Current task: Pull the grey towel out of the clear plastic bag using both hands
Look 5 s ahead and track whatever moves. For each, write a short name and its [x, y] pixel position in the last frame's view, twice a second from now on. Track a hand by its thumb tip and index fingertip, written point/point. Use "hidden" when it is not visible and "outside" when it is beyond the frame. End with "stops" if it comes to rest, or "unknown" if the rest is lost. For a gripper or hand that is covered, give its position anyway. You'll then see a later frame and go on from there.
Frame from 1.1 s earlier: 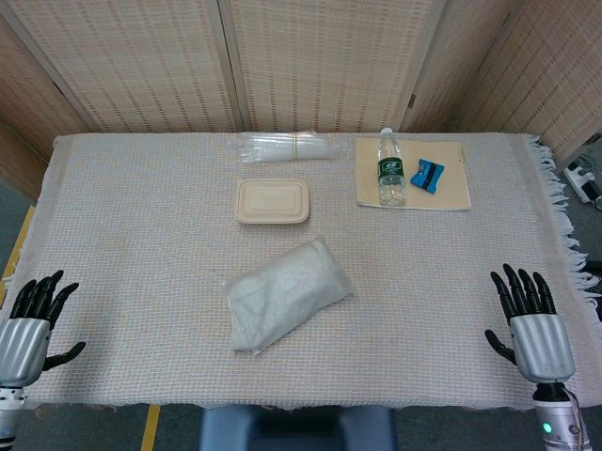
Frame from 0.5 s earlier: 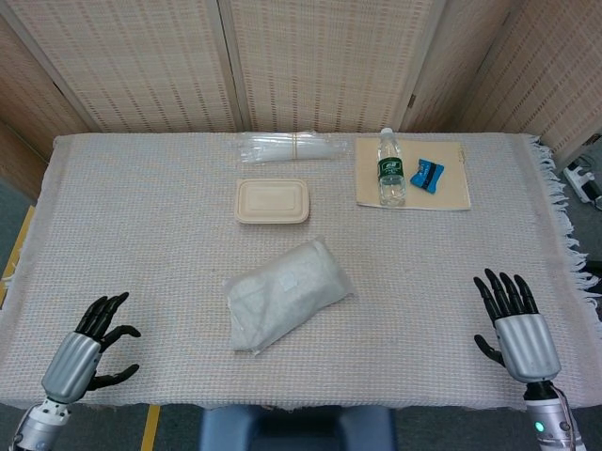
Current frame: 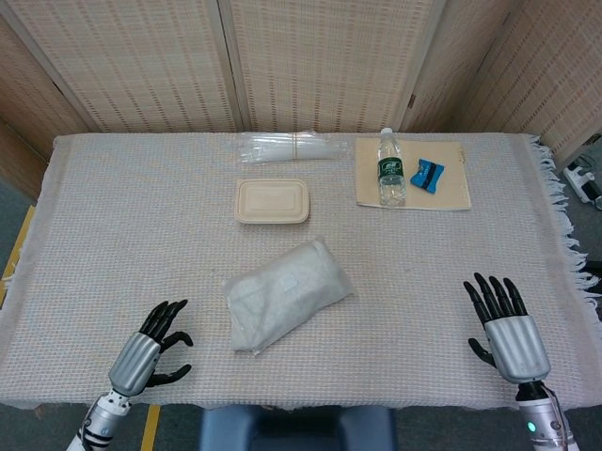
grey towel: [285, 295] [285, 295] [285, 295] [285, 295] [285, 295] [280, 297] [275, 298] [272, 296] [269, 292] [270, 294] [216, 306]
clear plastic bag: [286, 294] [286, 294] [286, 294] [286, 294] [286, 294] [281, 296] [277, 297] [273, 295] [271, 291] [281, 292] [338, 287]
left robot hand: [190, 366]/[192, 344] [212, 359]/[215, 338] [228, 355]/[232, 334] [234, 349]/[237, 336] [233, 346]/[235, 338] [224, 346]/[227, 339] [217, 343]/[220, 335] [213, 337]/[215, 328] [210, 332]/[212, 324] [198, 326]/[201, 317] [138, 309]/[139, 301]
right robot hand: [470, 340]/[465, 283] [469, 339]/[464, 281] [470, 339]/[464, 281] [470, 339]/[464, 280] [463, 340]/[455, 283] [423, 332]/[414, 290] [378, 319]/[372, 293] [344, 309]/[342, 291] [337, 297]/[336, 288] [347, 291]/[346, 285] [406, 278]/[405, 272]

